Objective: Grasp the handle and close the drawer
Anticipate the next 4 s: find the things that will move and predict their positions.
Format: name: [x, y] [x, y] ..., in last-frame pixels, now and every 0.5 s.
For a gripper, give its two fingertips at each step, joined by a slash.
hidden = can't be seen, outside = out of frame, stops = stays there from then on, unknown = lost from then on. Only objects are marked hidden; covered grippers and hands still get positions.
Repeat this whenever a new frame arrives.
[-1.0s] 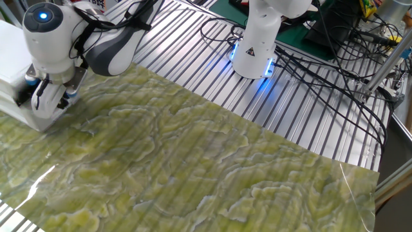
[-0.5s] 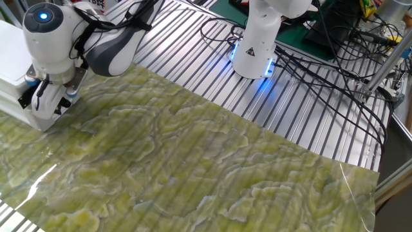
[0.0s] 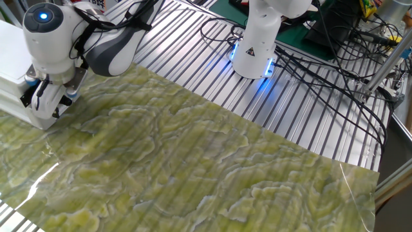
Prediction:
gripper: [70, 95]/[62, 110] [73, 97]/[59, 120] [85, 109]/[71, 133] [89, 110]/[80, 136] [94, 106]/[93, 131] [99, 101]/[104, 126] [112, 94]/[125, 115] [117, 92]/[132, 113] [122, 88]/[142, 106]

